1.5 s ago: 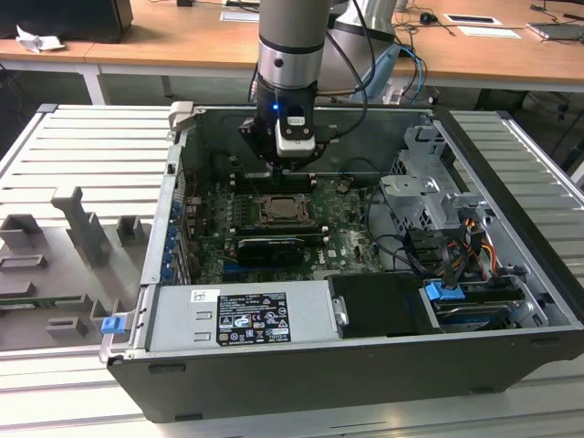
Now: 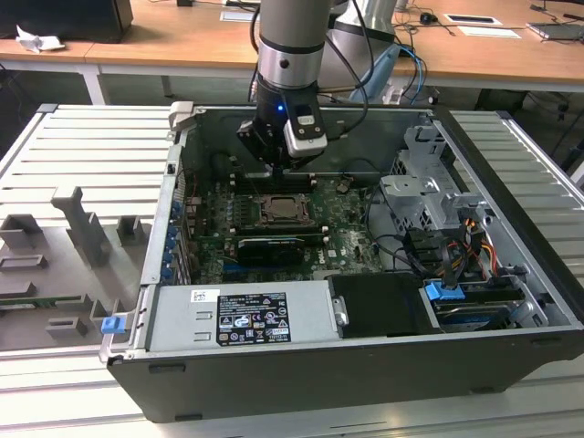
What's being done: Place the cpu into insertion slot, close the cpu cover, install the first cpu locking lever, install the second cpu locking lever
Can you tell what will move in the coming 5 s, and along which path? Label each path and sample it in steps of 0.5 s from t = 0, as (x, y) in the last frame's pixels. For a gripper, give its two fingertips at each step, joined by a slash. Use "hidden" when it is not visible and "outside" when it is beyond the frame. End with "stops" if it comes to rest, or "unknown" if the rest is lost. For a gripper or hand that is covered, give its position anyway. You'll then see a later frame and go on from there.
gripper: (277, 186)/(277, 186) (277, 186)/(277, 186) (277, 186)/(277, 186) (277, 186)/(277, 186) (277, 186)/(277, 186) (277, 186)/(276, 186) (275, 186)/(274, 186) (272, 186)/(272, 186) (270, 187)/(269, 187) (265, 187)/(264, 187) (261, 187)/(261, 187)

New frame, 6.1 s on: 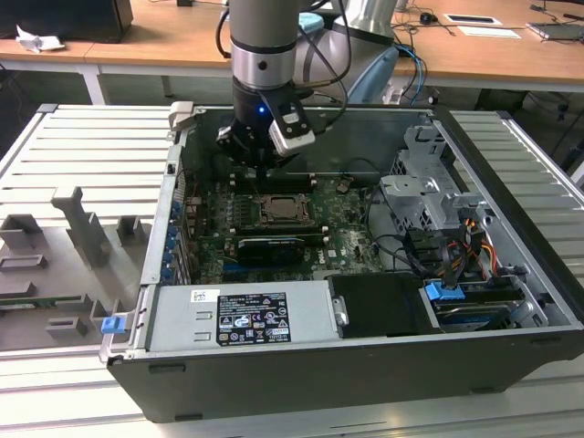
metal cpu locking lever: (251, 183) (251, 183) (251, 183) (251, 183) (251, 183) (251, 183) (251, 183) (254, 182) (260, 181) (276, 185) (279, 186)
gripper: (261, 188)/(261, 188) (261, 188)/(261, 188) (256, 188)/(255, 188) (245, 188)/(244, 188) (239, 185)/(238, 185) (236, 182)/(236, 182) (237, 179)/(237, 179) (243, 178)/(243, 178) (252, 178)/(252, 178) (268, 178)/(268, 178) (276, 176)/(276, 176)

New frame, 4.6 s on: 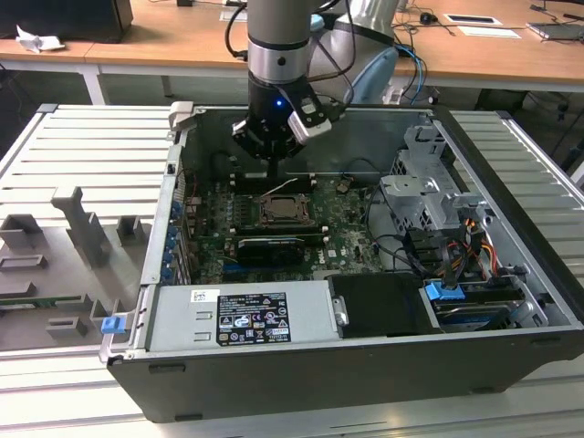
gripper: (272, 178)/(272, 178) (276, 176)/(275, 176) (277, 179)/(276, 179) (279, 181)/(278, 181) (280, 181)/(280, 181) (282, 183)/(282, 183) (285, 185)/(285, 185) (288, 187)/(288, 187) (290, 189)/(289, 189) stops

